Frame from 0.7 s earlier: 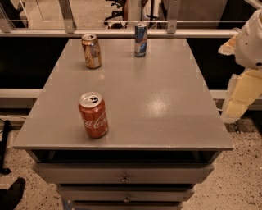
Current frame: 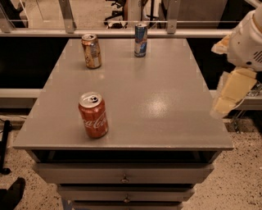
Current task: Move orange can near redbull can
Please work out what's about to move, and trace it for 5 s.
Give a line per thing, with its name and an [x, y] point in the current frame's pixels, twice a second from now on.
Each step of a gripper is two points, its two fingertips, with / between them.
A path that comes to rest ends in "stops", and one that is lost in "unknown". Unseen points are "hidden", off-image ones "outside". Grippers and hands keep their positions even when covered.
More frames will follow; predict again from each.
orange can: [92, 51] [92, 51] [92, 51] [92, 51] [92, 51] [92, 51] [92, 51] [91, 51] [91, 51] [96, 51] [108, 50]
robot gripper with yellow fingers: [215, 114]/[212, 49] [172, 103]/[179, 47] [154, 95]/[165, 44] [149, 94]/[163, 44] [128, 86]/[146, 42] [105, 75]/[126, 40] [91, 68]/[113, 39] [83, 62]/[101, 40] [75, 55]/[88, 42] [82, 53]/[90, 46] [95, 51]/[102, 44]

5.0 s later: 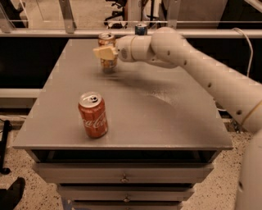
orange can: [108, 50] [127, 52] [146, 53] [158, 52] [157, 47] [156, 42] [151, 41] [147, 42] [147, 44] stops
robot gripper with yellow fingers: [95, 51]/[102, 44] [114, 52]/[121, 45] [133, 53]/[140, 46] [146, 52]/[152, 45] [145, 47]/[151, 41] [144, 43]/[150, 37] [139, 41]/[146, 36] [135, 43]/[143, 36] [133, 48]/[146, 35] [134, 52]/[151, 34] [148, 60]/[168, 35]

